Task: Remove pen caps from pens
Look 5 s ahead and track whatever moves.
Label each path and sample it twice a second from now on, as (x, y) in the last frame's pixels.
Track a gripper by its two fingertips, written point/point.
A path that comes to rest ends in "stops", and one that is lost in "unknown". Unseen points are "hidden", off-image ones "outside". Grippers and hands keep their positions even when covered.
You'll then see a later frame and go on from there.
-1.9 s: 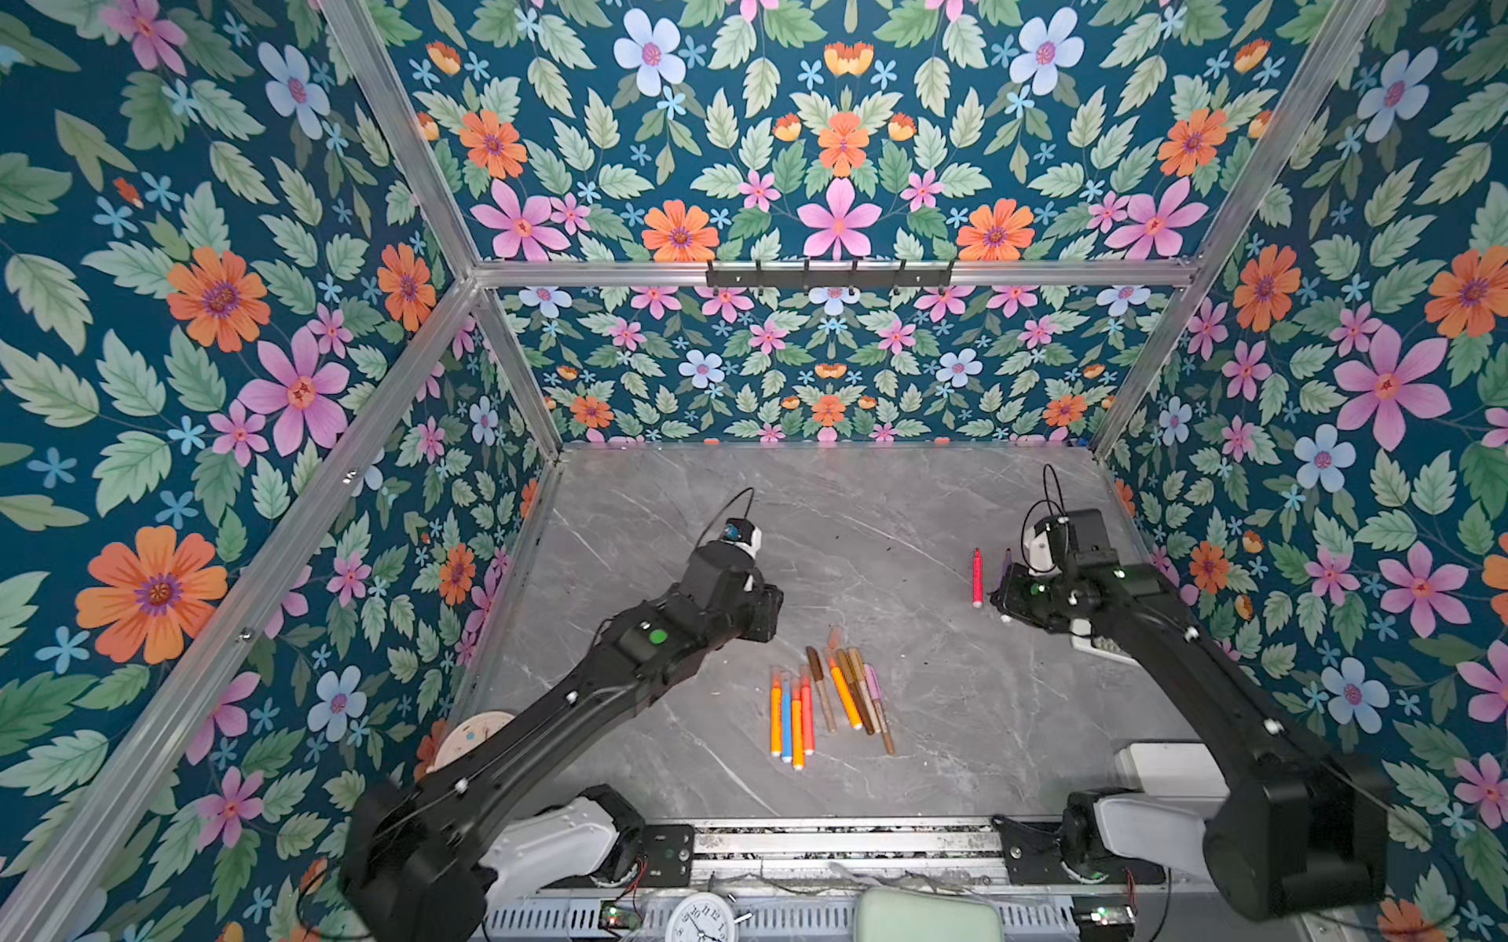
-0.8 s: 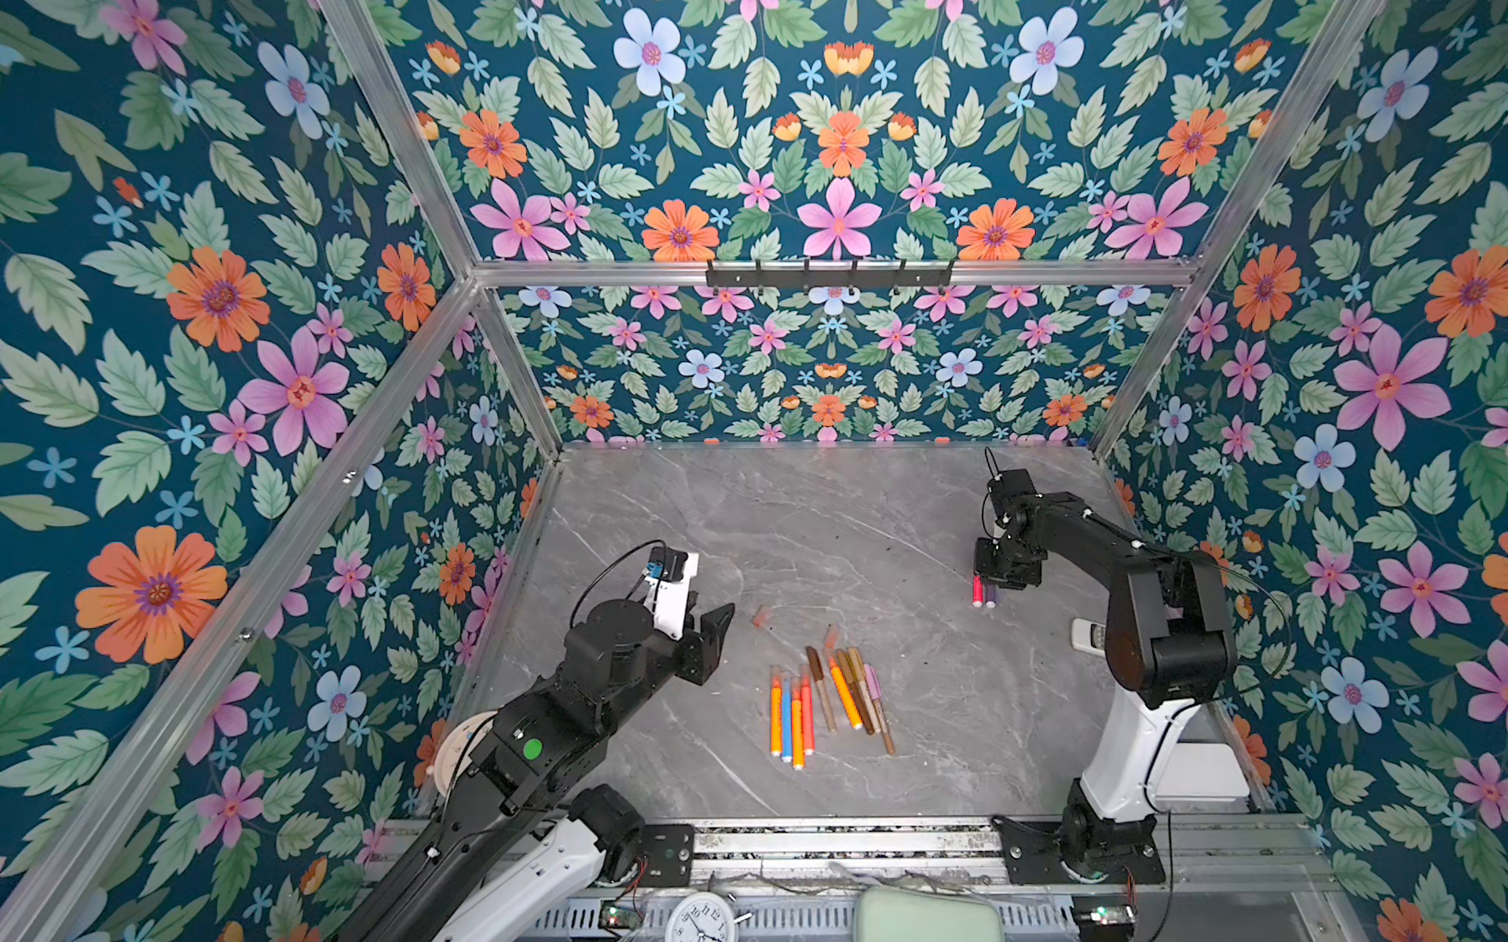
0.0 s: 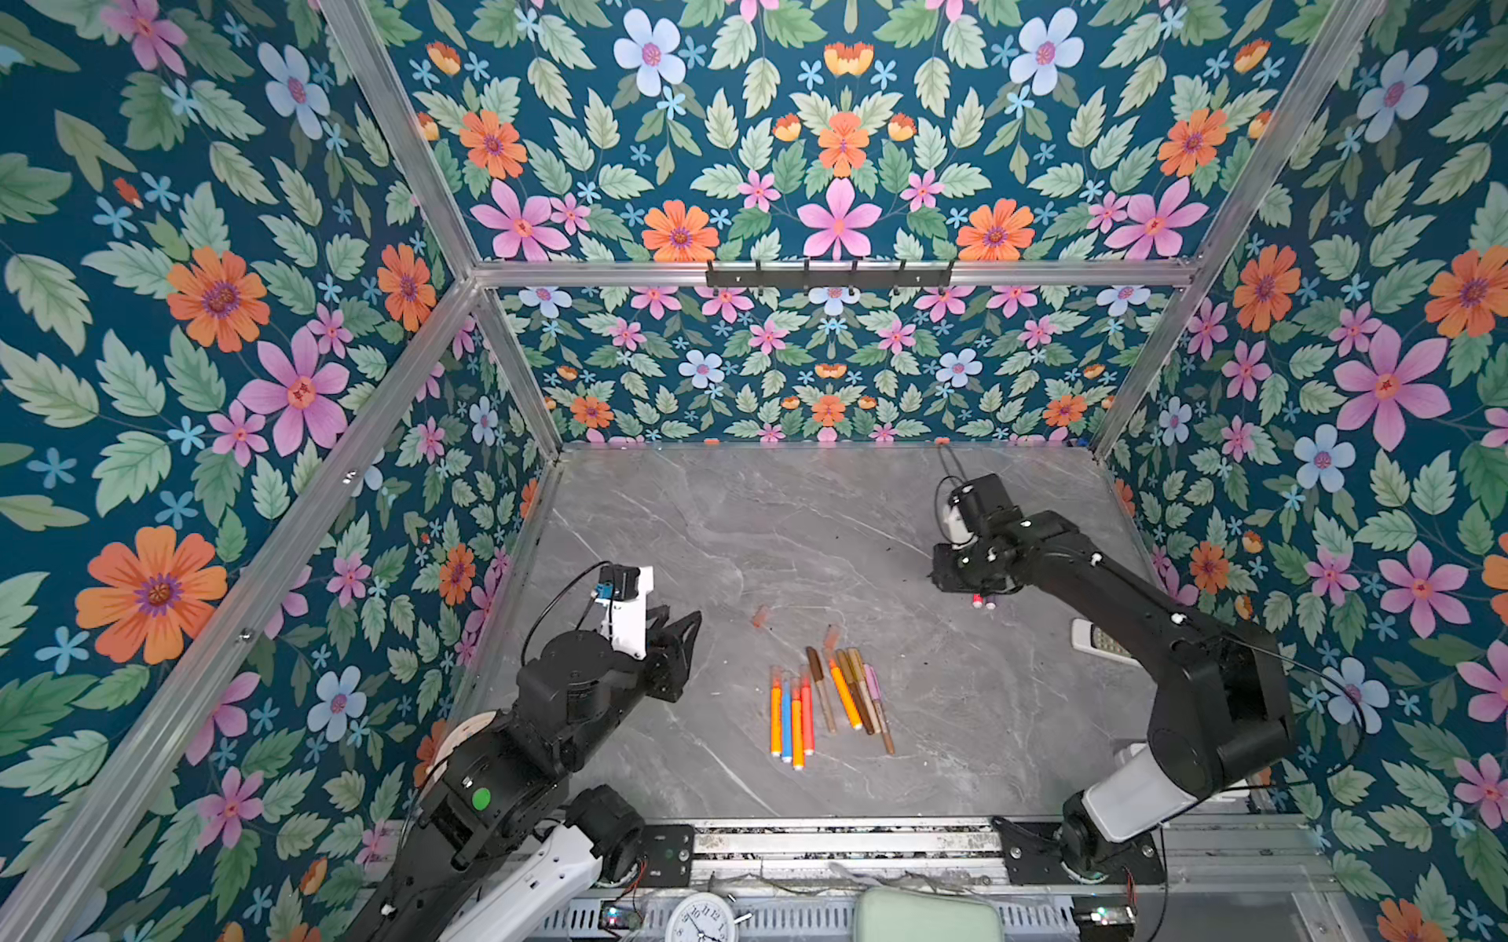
translucent pink pen cap: (832, 636) hidden hidden hidden hidden (768, 612) (768, 612) (768, 612) (768, 612) (768, 612) hidden
robot's right gripper: (935, 578)/(950, 579) (838, 641)/(857, 640) (827, 629)/(841, 631) (824, 630)/(832, 631) (789, 609)/(796, 610) (766, 603)/(778, 605) (767, 593)/(781, 594) (791, 688)/(806, 684) (805, 718)/(819, 713) (810, 727)/(824, 723) (818, 730)/(821, 730)

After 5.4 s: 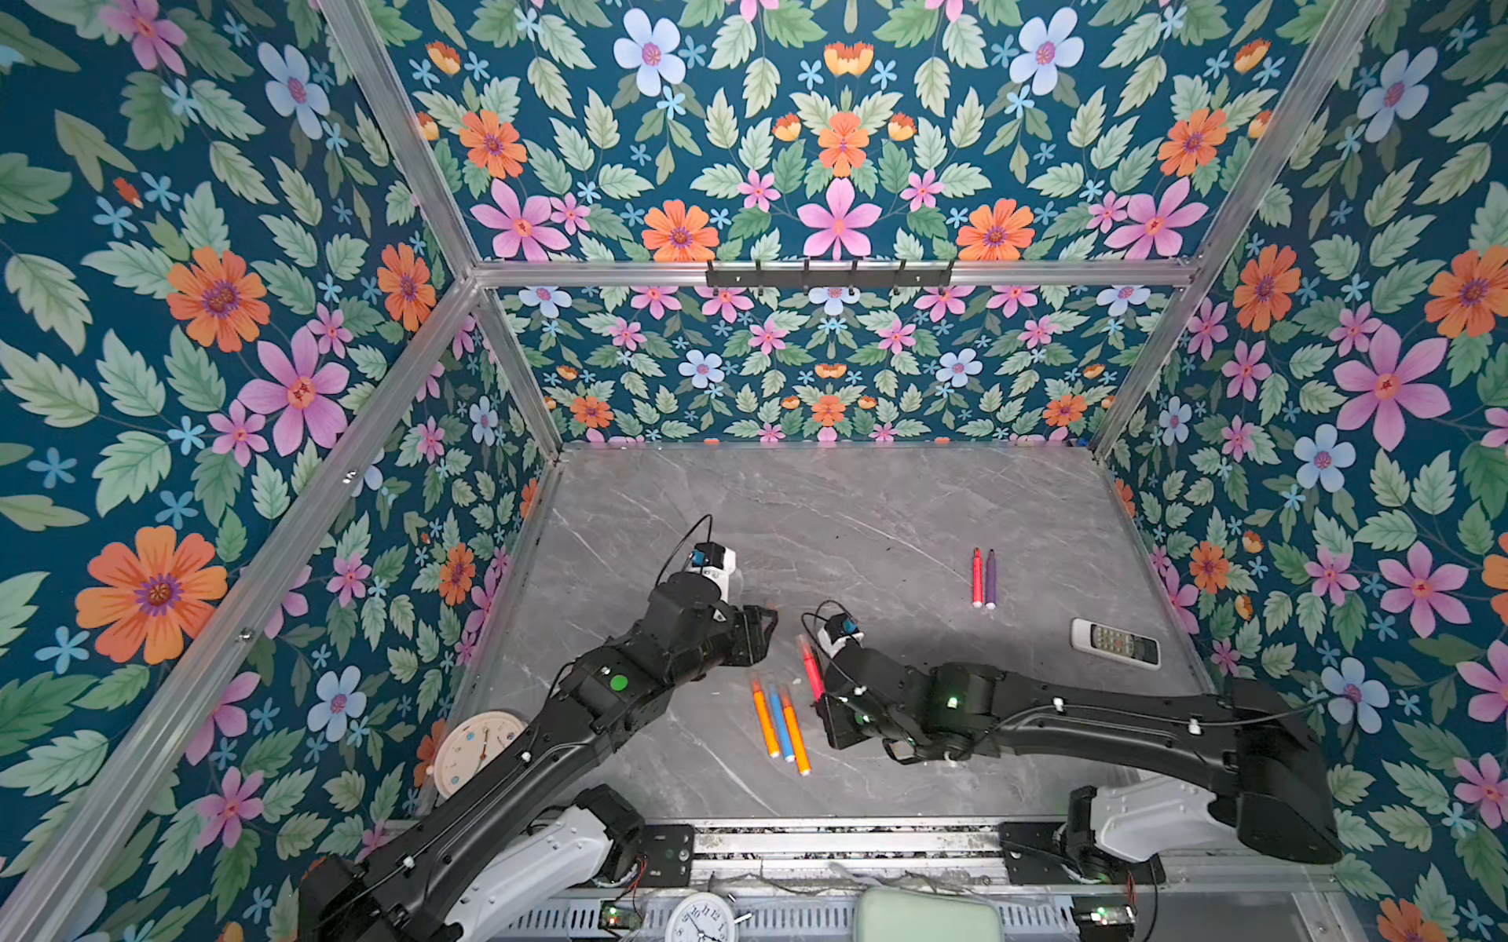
pink pen: (818, 685) (824, 689) (834, 686) (839, 683) (840, 683) (842, 683) (837, 676) (848, 669) (934, 653) (992, 623) (1030, 597)
translucent pink pen cap: (803, 645) (809, 649) (819, 646) (826, 642) (831, 639) (836, 638) (820, 610) (792, 568) hidden hidden (747, 622)
robot's left gripper: (746, 616)/(776, 616) (801, 611)/(822, 607) (817, 624)/(832, 621) (826, 627)/(834, 626) (836, 629)/(841, 628) (840, 629)/(843, 629) (836, 624)/(840, 623) (780, 520)/(783, 519) (726, 605)/(731, 603) (732, 618)/(736, 617) (731, 617)/(751, 613)
robot's right gripper: (820, 706)/(825, 705) (824, 710)/(828, 707) (838, 697)/(842, 694) (838, 695)/(842, 693) (841, 694)/(845, 692) (836, 696)/(846, 692) (833, 695)/(839, 693) (840, 715)/(846, 712) (928, 675)/(934, 676) (990, 656)/(996, 659) (1036, 603)/(1042, 608)

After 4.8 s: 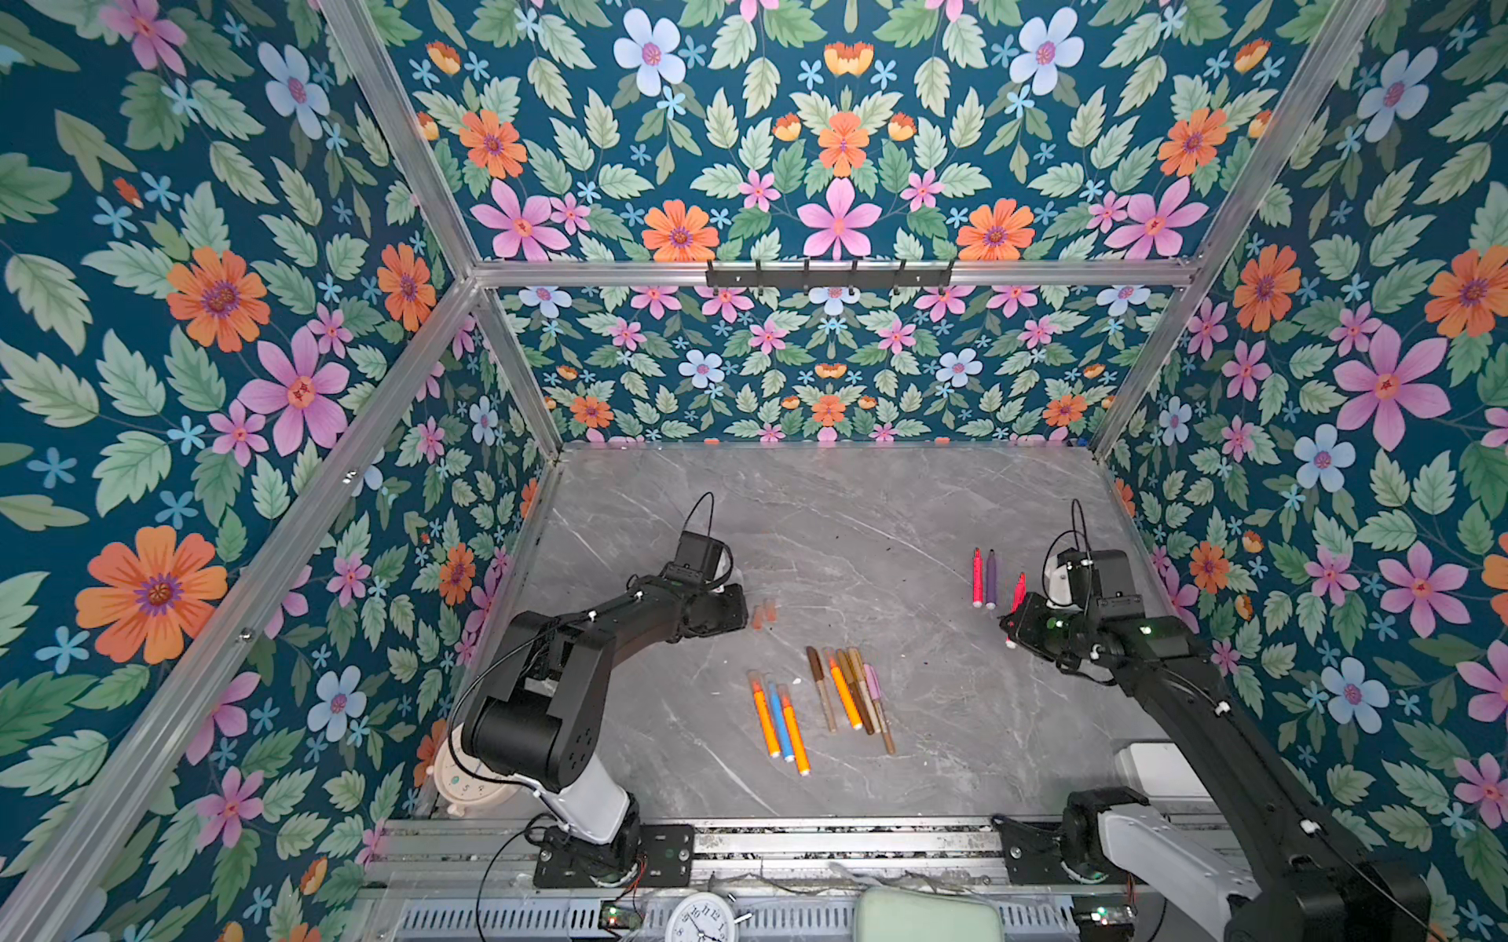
pink pen: (1015, 608) (1051, 582) (1030, 586) (1018, 579) (1011, 582) (1001, 582) stops
robot's left gripper: (731, 619)/(746, 615) (735, 590)/(755, 586) (692, 587)/(717, 591) stops
robot's right gripper: (1005, 622)/(1011, 626) (1045, 591)/(1050, 596) (1022, 600)/(1027, 604) (1011, 592)/(1016, 596) (1003, 589)/(1014, 597) (999, 573)/(1022, 590) (985, 561)/(1008, 581) (979, 560)/(1000, 580) (992, 553)/(1016, 572) (856, 663)/(884, 656) (791, 740)/(812, 728)

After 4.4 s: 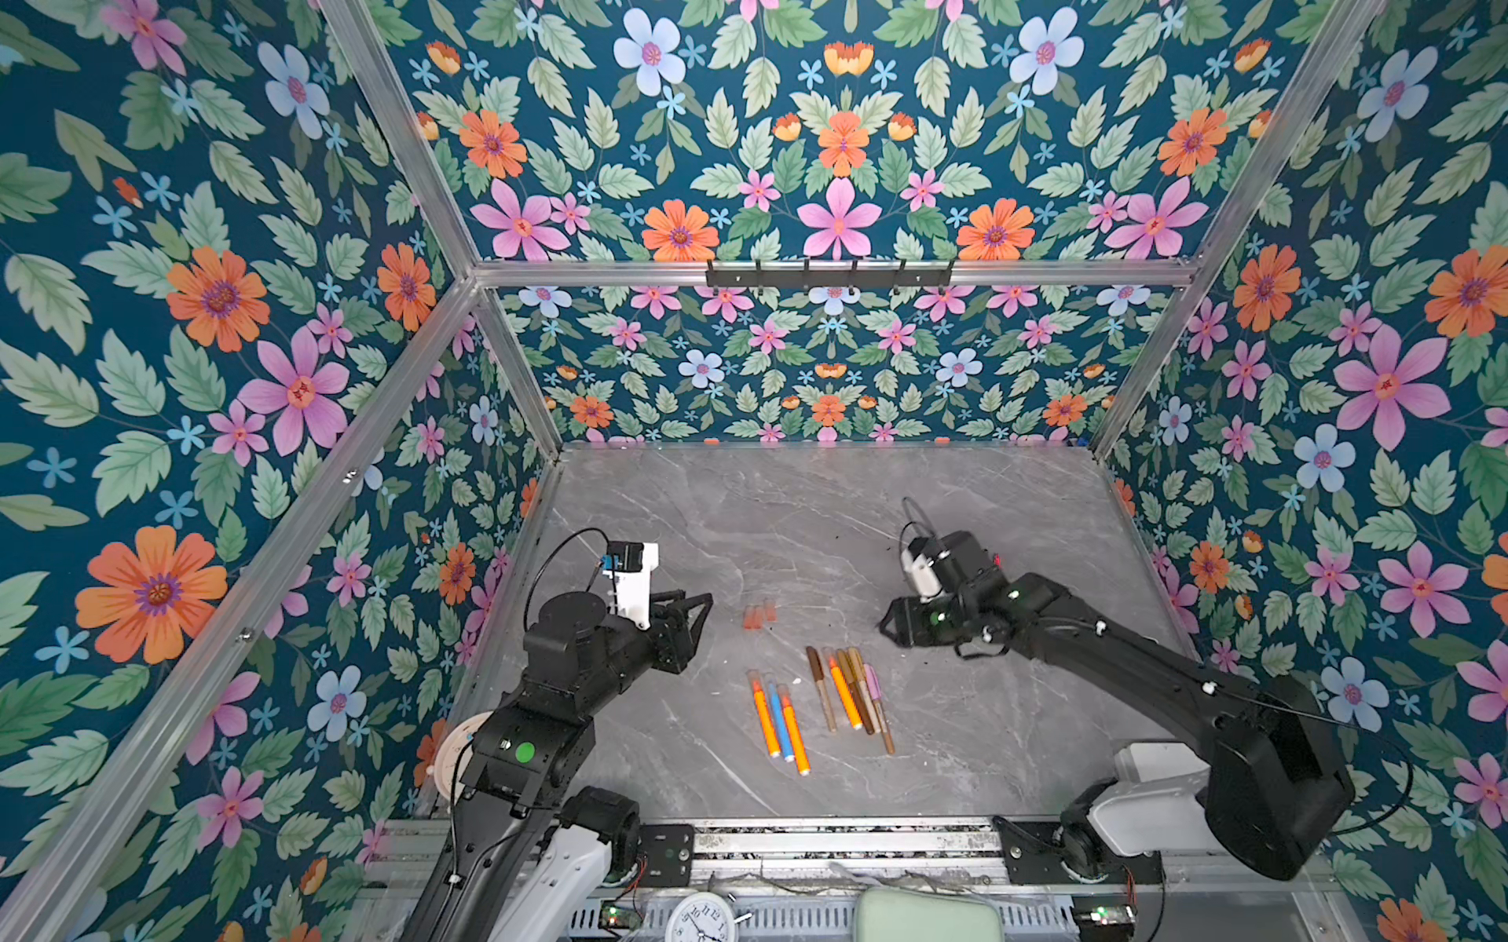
orange pen: (794, 735) hidden hidden hidden hidden hidden (907, 641) (896, 627) (885, 609) stops
translucent orange pen cap: (785, 697) hidden hidden hidden hidden hidden (898, 601) (885, 587) (874, 567) (880, 561) (885, 561)
robot's left gripper: (689, 595)/(714, 599) (685, 594)/(710, 598) (685, 594)/(710, 598) (685, 594)/(710, 598) (687, 595)/(712, 598) (764, 602)/(784, 596) (852, 542)/(869, 535) (858, 517)/(876, 511) (862, 540)/(879, 533) (880, 555)/(892, 549) (889, 558)/(893, 556)
robot's right gripper: (882, 627)/(912, 625) (796, 734)/(817, 722) (796, 746)/(816, 736) (806, 751)/(826, 740) (820, 736)/(825, 734) (870, 680)/(875, 678) (908, 661)/(913, 661) (893, 645)/(898, 645) (885, 625)/(889, 625) (890, 613)/(894, 613) (889, 612)/(893, 612)

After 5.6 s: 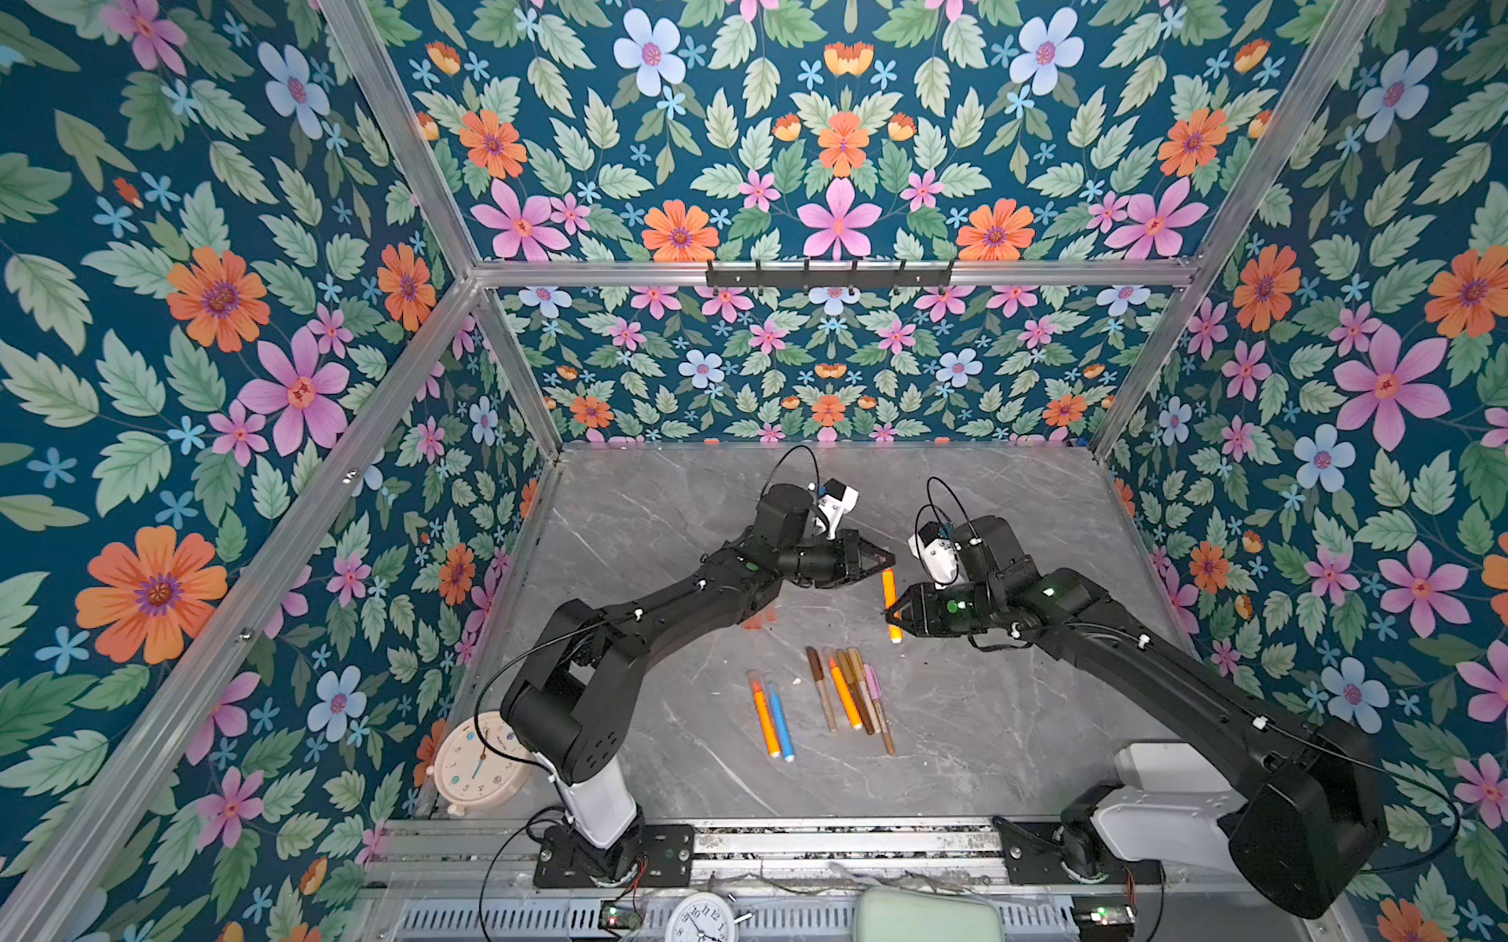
orange pen: (891, 601) (889, 605) (879, 618) (887, 641) (888, 641) (888, 641) (888, 641) (888, 641) (888, 641) (979, 590) (1022, 582)
translucent orange pen cap: (888, 563) (878, 558) (851, 537) hidden hidden (738, 622) stops
robot's left gripper: (891, 561)/(894, 560) (891, 563)/(893, 562) (828, 513)/(830, 512) (758, 548)/(762, 546) (727, 622)/(731, 621) (731, 622)/(739, 619) (733, 613)/(736, 612) (729, 621)/(729, 621) (734, 618)/(741, 615) (731, 591)/(739, 589) (723, 567)/(734, 567)
robot's right gripper: (887, 615)/(902, 615) (882, 611)/(885, 611) (870, 643)/(875, 643) (881, 649)/(886, 649) (878, 650)/(883, 650) (881, 651)/(886, 651) (880, 651)/(885, 651) (880, 651)/(885, 651) (882, 651)/(887, 651) (967, 595)/(972, 598) (1024, 585)/(1029, 588)

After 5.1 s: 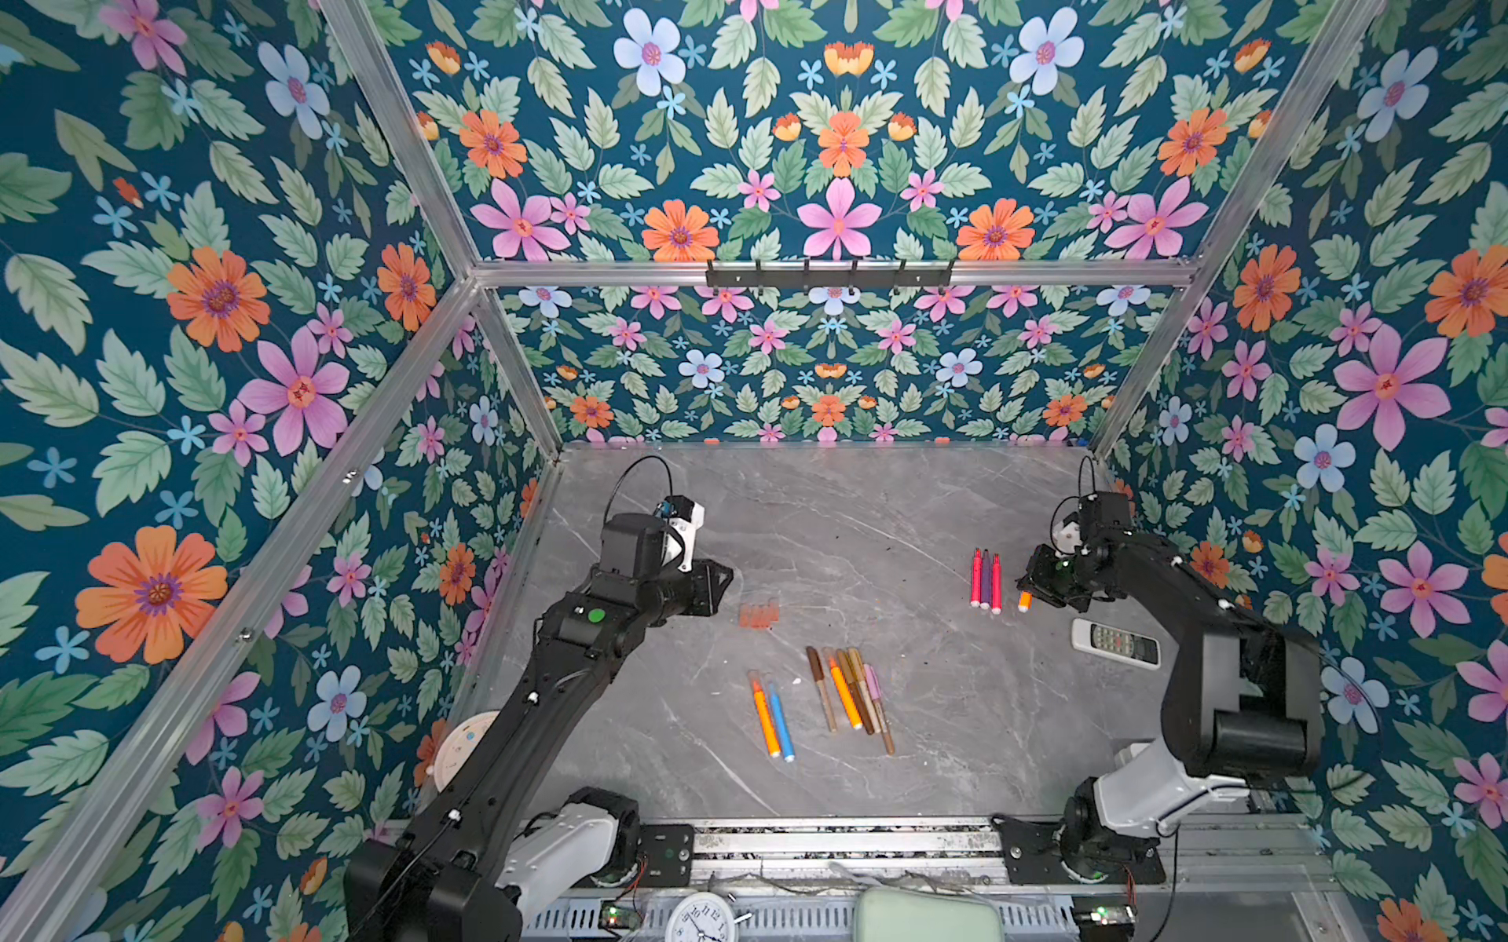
orange pen: (1027, 582) (1011, 586) (997, 588) stops
robot's left gripper: (721, 575)/(733, 575) (718, 589)/(730, 590) (718, 590)/(730, 591) (717, 593)/(730, 593) (713, 590)/(726, 591) (688, 596)/(706, 598) (676, 597)/(695, 598) (672, 596)/(692, 597) (671, 597)/(691, 598) (668, 594)/(696, 595) (721, 610)/(740, 607)
robot's right gripper: (1022, 585)/(1027, 588) (1006, 597)/(1011, 600) (988, 589)/(1000, 597) (986, 588)/(1000, 597) (967, 595)/(984, 600) (822, 676)/(841, 670) (789, 735)/(809, 725) (760, 738)/(779, 728) (769, 740)/(780, 734) (772, 736)/(776, 734) (790, 712)/(794, 710)

